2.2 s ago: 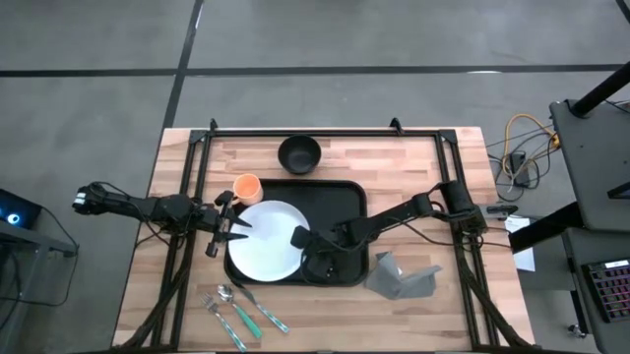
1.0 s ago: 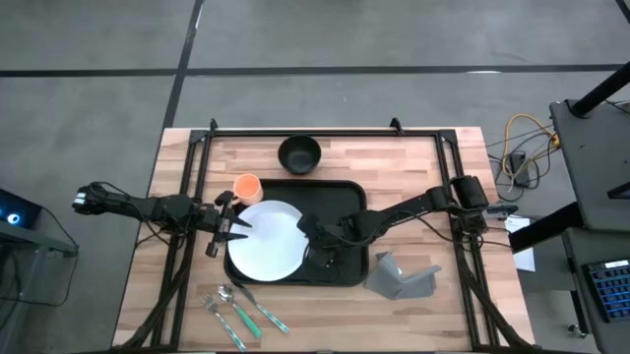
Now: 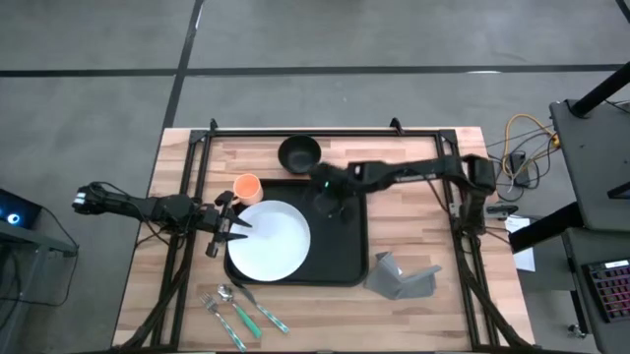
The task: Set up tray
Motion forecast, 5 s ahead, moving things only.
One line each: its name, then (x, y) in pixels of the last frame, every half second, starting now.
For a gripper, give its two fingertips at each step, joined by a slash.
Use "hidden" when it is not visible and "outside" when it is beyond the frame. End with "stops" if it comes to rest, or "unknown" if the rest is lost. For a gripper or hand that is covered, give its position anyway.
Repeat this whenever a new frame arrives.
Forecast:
black bowl: (299, 154) (299, 154) (299, 154) (299, 154) (299, 154) (302, 153) (304, 152) (307, 150) (296, 176) (285, 202) (276, 223)
robot's right gripper: (321, 202)/(317, 196) (316, 183)/(313, 177) (313, 181)/(311, 175) (318, 172)/(315, 164) (316, 171)/(312, 162) (316, 172)/(313, 166) (316, 166)/(316, 166) (317, 172)/(317, 172) (312, 199)/(312, 199) (305, 224)/(305, 224) (297, 237)/(297, 237)

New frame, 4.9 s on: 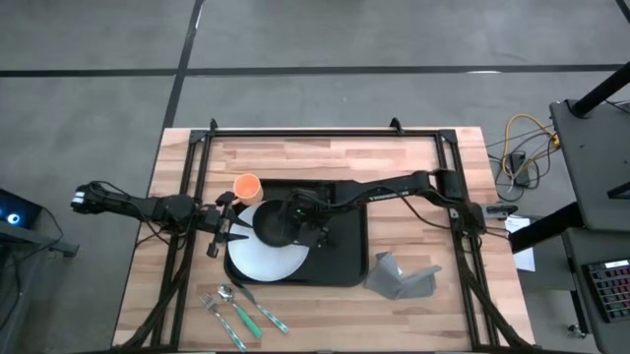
robot's right gripper: (298, 236)/(298, 236) (296, 246)/(296, 246) (292, 244)/(292, 244) (292, 244)/(292, 244) (294, 242)/(294, 242) (295, 247)/(295, 247) (294, 244)/(294, 244) (294, 245)/(290, 243) (285, 228)/(282, 224) (293, 230)/(290, 227) (307, 247)/(304, 243)

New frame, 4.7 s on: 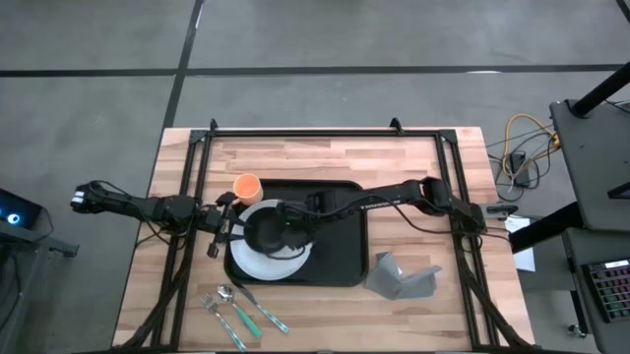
gray cloth napkin: (401, 278) (401, 278) (401, 278) (401, 278) (401, 278) (401, 278) (401, 278) (401, 281) (397, 281) (379, 266) (365, 255)
robot's right gripper: (296, 238)/(293, 234) (321, 250)/(318, 247) (352, 265)/(349, 261) (374, 260)/(372, 256) (393, 271)/(391, 266) (405, 288)/(402, 280) (406, 292)/(403, 276) (405, 287)/(404, 283) (401, 293)/(401, 293) (368, 265)/(368, 265) (364, 252)/(364, 252)

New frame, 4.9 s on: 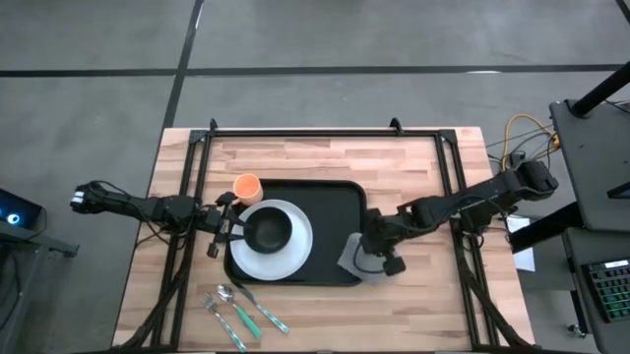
gray cloth napkin: (367, 259) (354, 238) (340, 214) (326, 204) (331, 210) (341, 221) (344, 224) (345, 225) (345, 225) (345, 226) (344, 234)
robot's right gripper: (365, 252)/(365, 252) (358, 242)/(358, 242) (346, 213)/(346, 213) (330, 197)/(330, 197) (336, 222)/(336, 222) (350, 243)/(350, 243) (358, 247)/(353, 239) (357, 226)/(354, 212) (355, 213)/(355, 200) (348, 223)/(348, 209) (352, 261)/(345, 248)

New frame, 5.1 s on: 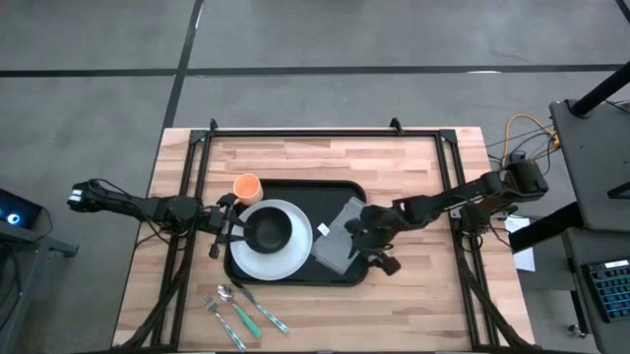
robot's right gripper: (358, 270)/(348, 259) (345, 238)/(345, 224) (345, 242)/(347, 229) (341, 245)/(340, 232) (339, 243)/(337, 230) (339, 242)/(341, 229) (343, 245)/(341, 233) (340, 240)/(336, 227) stops

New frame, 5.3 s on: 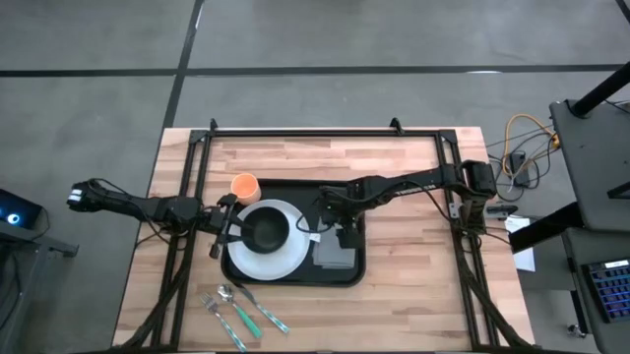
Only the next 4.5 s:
robot's left gripper: (253, 230)/(251, 238) (253, 230)/(251, 238) (254, 230)/(251, 238) (254, 230)/(252, 237) (253, 226)/(251, 234) (249, 233)/(246, 242) (264, 250)/(260, 258) (286, 278)/(280, 285) (278, 285)/(273, 292) (258, 308)/(253, 314)
robot's right gripper: (336, 235)/(334, 222) (332, 253)/(328, 240) (353, 245)/(348, 231) (381, 233)/(377, 218) (392, 222)/(390, 206) (398, 225)/(397, 209) (397, 230)/(395, 214) (398, 236)/(394, 221) stops

